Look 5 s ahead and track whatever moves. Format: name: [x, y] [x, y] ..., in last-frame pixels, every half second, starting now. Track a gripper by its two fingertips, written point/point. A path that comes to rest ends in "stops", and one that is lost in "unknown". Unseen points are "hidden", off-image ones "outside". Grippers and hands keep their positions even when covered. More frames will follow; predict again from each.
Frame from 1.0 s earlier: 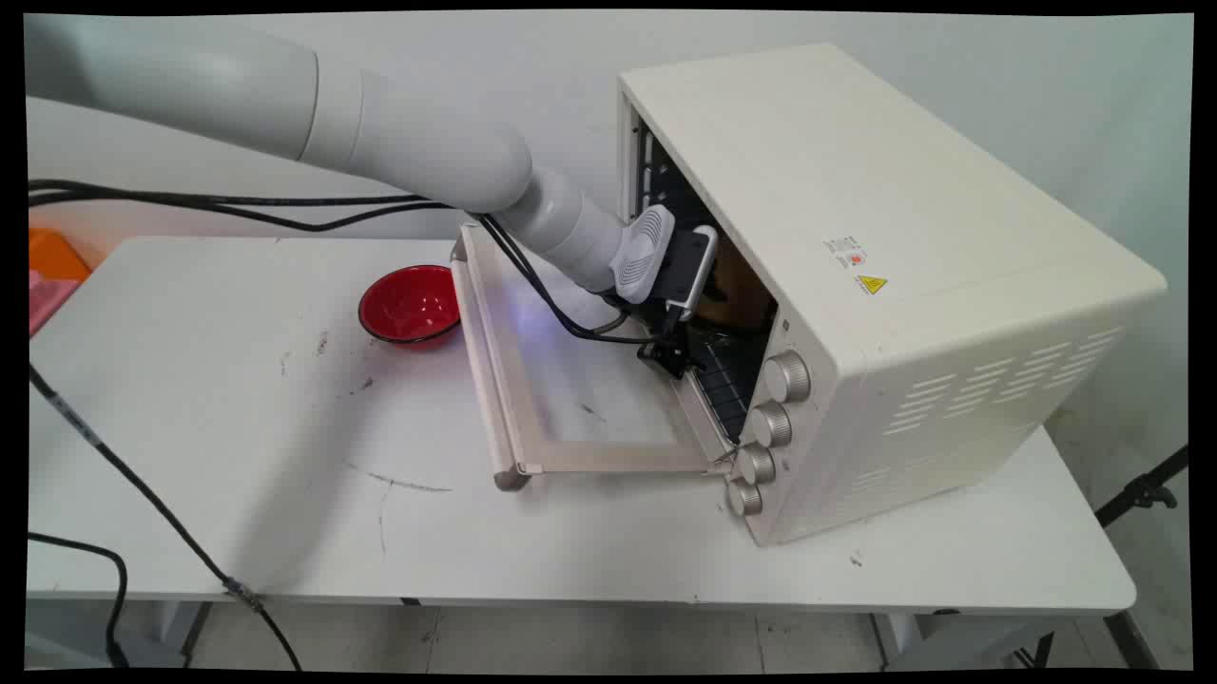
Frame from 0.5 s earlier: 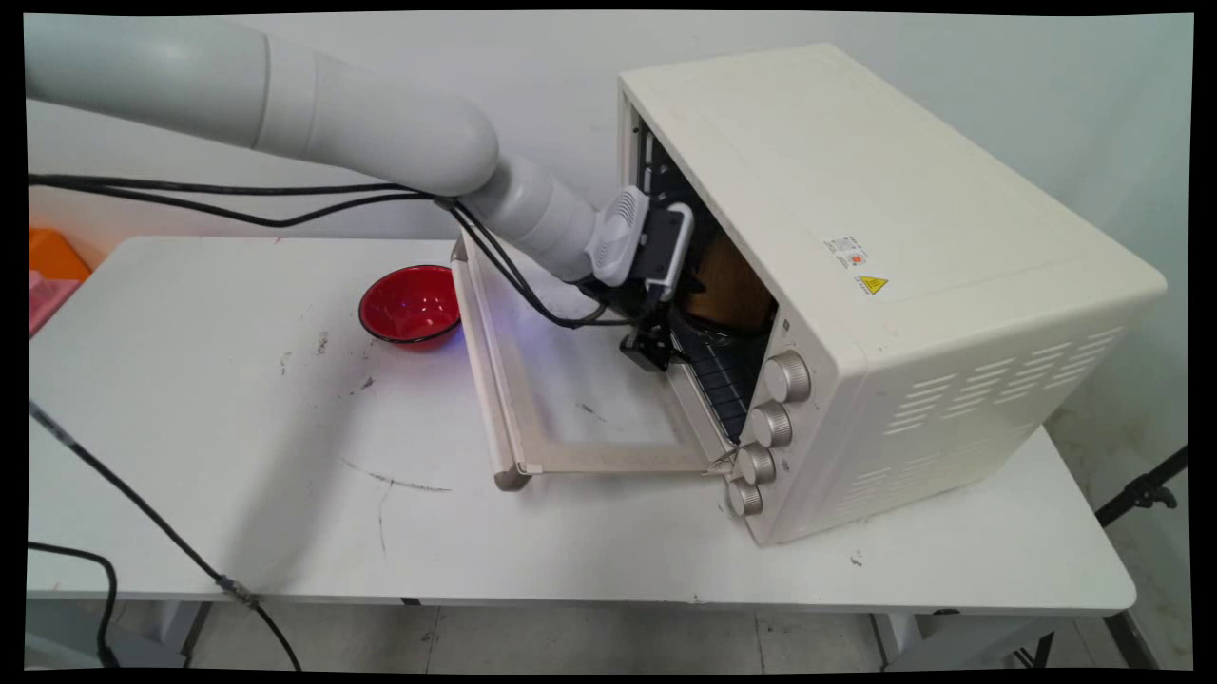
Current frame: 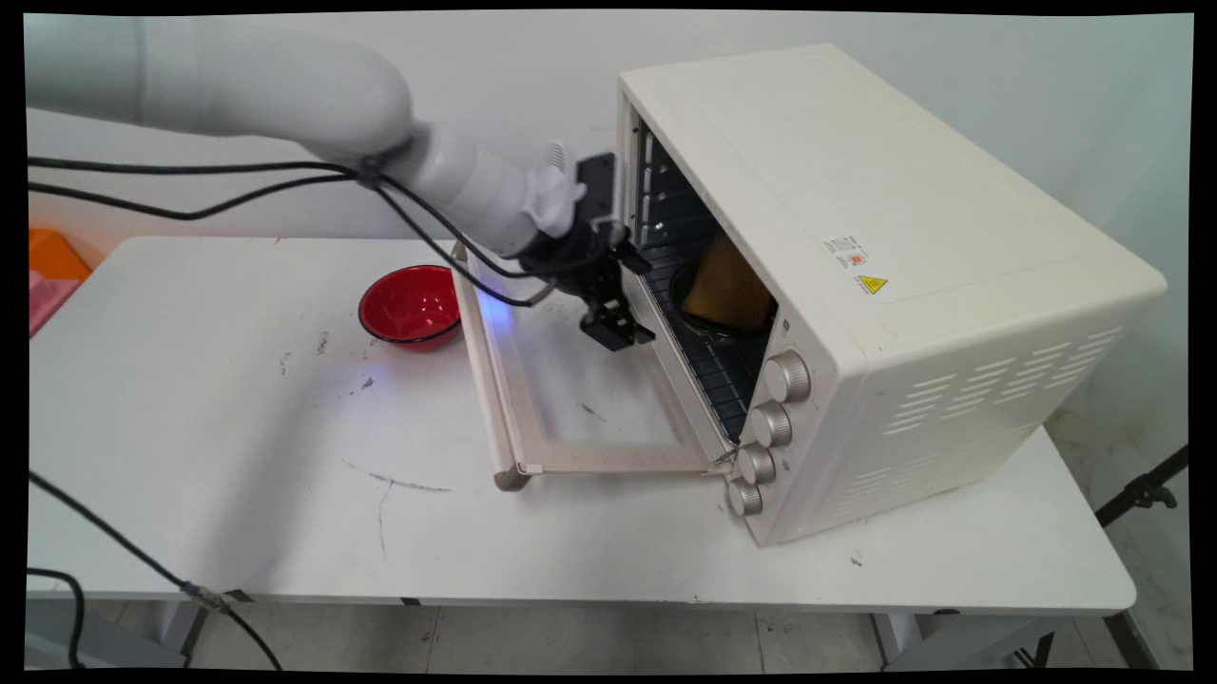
black robot gripper: [646, 270]/[650, 338] [588, 257]/[600, 322] [512, 268]/[521, 334] [449, 296]/[451, 362] [422, 315]/[424, 384] [428, 351]/[431, 388] [456, 376]/[453, 386] [472, 378]/[468, 387] [488, 379]/[484, 387] [511, 365]/[509, 373] [532, 348]/[530, 355]

